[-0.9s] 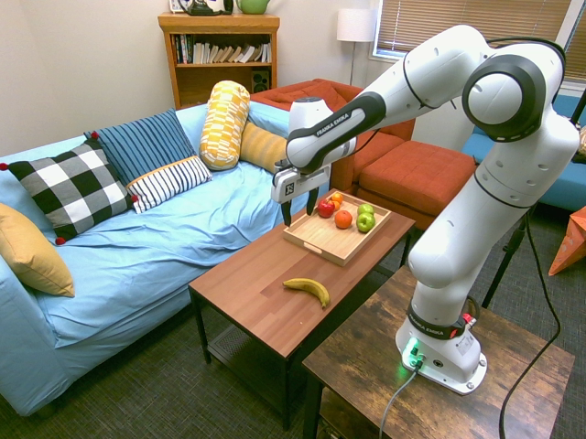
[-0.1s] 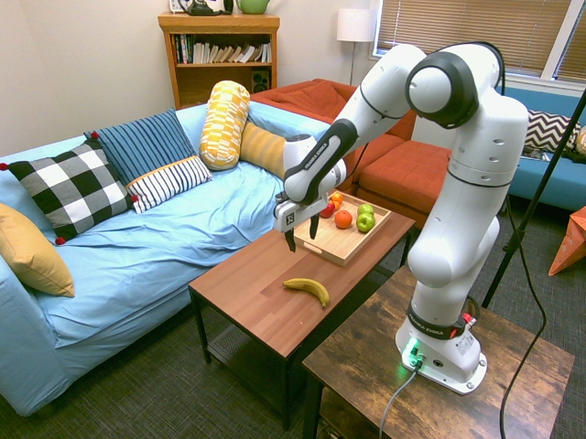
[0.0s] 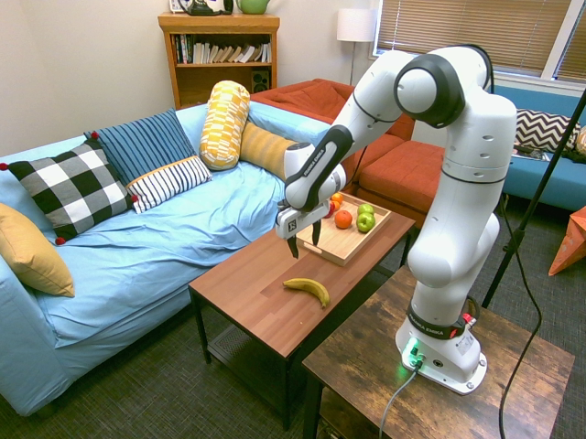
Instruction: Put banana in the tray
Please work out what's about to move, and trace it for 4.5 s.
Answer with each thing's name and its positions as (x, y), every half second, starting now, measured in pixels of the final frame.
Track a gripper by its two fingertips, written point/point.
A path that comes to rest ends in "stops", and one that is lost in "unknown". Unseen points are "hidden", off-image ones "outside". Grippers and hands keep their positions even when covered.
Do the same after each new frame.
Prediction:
yellow banana: (310, 289) (310, 289) (310, 289) (310, 289) (309, 288) (307, 261) (319, 222) (327, 217) (329, 225) (330, 233)
gripper: (444, 295)/(416, 312) (443, 329)/(417, 347) (446, 346)/(420, 363) (442, 349)/(418, 364) (433, 351)/(420, 358) (428, 339)/(420, 343) (458, 249)/(450, 252) (465, 243)/(457, 245) (461, 261)/(454, 262) (467, 268)/(459, 269)

